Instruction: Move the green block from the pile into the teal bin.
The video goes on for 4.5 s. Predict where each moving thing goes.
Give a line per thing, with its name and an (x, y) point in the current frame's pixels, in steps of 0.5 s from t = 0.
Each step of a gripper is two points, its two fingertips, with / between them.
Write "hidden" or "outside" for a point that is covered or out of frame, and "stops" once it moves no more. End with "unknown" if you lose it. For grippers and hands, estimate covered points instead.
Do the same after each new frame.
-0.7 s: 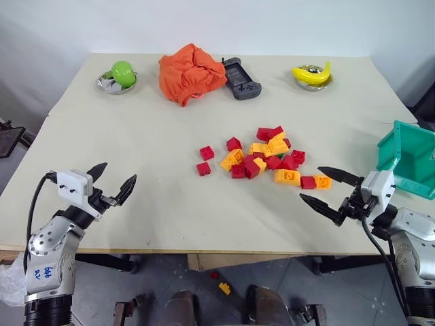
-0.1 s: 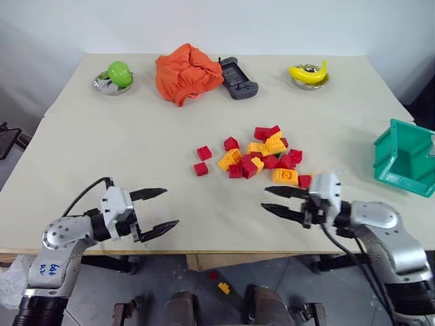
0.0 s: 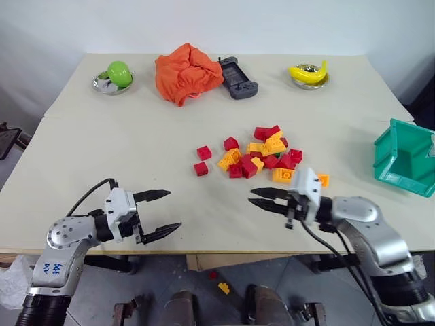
green block: (274, 150) (271, 148) (266, 148) (261, 148) (261, 148) (260, 147) (263, 148) (267, 148) hidden (394, 159)
wide yellow block: (285, 177) (282, 176) (283, 181) (287, 193) stops
tall yellow block: (274, 146) hidden hidden (307, 146) (308, 146) hidden (306, 145) stops
yellow-topped red block: (279, 139) (282, 132) (286, 127) (288, 124) stops
small yellow block: (255, 149) (253, 148) (249, 147) (244, 146) stops
long red and yellow block: (252, 167) (250, 166) (244, 171) (235, 181) stops
tall red block: (286, 162) (284, 162) (278, 171) (269, 192) stops
small red block: (235, 171) (233, 171) (227, 172) (218, 173) stops
small red block: (271, 162) (268, 161) (265, 163) (262, 167) stops
long yellow block: (230, 159) (227, 158) (225, 158) (226, 158) (227, 158) (225, 158) (219, 158) stops
left gripper: (171, 192)/(181, 223) (173, 187)/(186, 217) (175, 182)/(188, 210) (173, 178)/(187, 205) (167, 176)/(182, 203) (175, 172)/(190, 199) (176, 171)/(191, 198) (198, 162)/(213, 191) (226, 151)/(240, 182) (206, 153)/(222, 181)
right gripper: (250, 191)/(248, 199) (268, 159)/(266, 164) (271, 151)/(270, 154) (268, 175)/(266, 180) (313, 177)/(303, 190) (266, 141)/(256, 158) (265, 139)/(253, 153) (321, 130)/(313, 139) (404, 125)/(400, 129) (400, 132)/(394, 134)

